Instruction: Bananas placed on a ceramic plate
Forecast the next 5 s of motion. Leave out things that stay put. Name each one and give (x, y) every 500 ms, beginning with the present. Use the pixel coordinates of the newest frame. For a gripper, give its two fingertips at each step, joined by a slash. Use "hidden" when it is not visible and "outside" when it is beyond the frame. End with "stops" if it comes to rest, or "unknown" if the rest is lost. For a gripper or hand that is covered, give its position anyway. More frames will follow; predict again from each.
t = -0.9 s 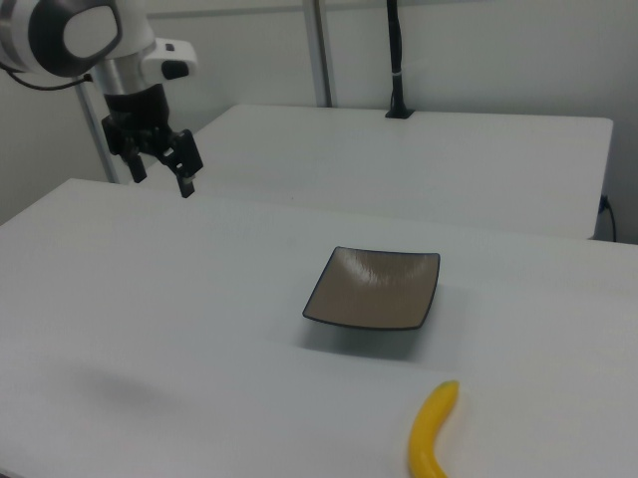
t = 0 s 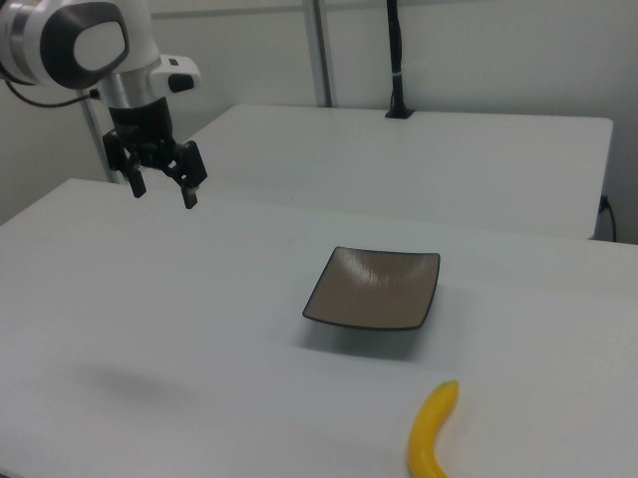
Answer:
yellow banana: (425, 438) (425, 438) (425, 438) (425, 438) (425, 438) (425, 438) (424, 438) (423, 438) (423, 437) (419, 399) (404, 336)
gripper: (191, 206)/(144, 197) (252, 214)/(195, 215) (348, 248)/(288, 245) (418, 307)/(357, 301) (456, 361)/(395, 352) (463, 396)/(404, 386) (452, 415)/(402, 407) (445, 418)/(409, 412) (440, 420)/(418, 417) (435, 389)/(414, 386) (423, 311)/(402, 311)

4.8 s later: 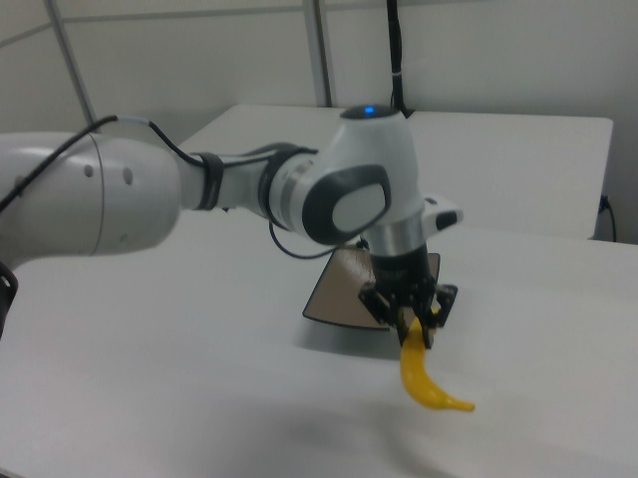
yellow banana: (416, 368) (392, 302) (375, 275) (365, 283) (361, 288) (362, 289) (363, 290) (364, 289) (367, 284) stops
gripper: (430, 347)/(409, 345) (411, 274)/(391, 273) (384, 248)/(367, 245) (375, 256)/(360, 253) (376, 267)/(361, 263) (378, 266)/(363, 263) (378, 267)/(363, 263) (387, 269)/(355, 262) (391, 249)/(349, 243) (312, 201)/(266, 196) (184, 184)/(136, 175)

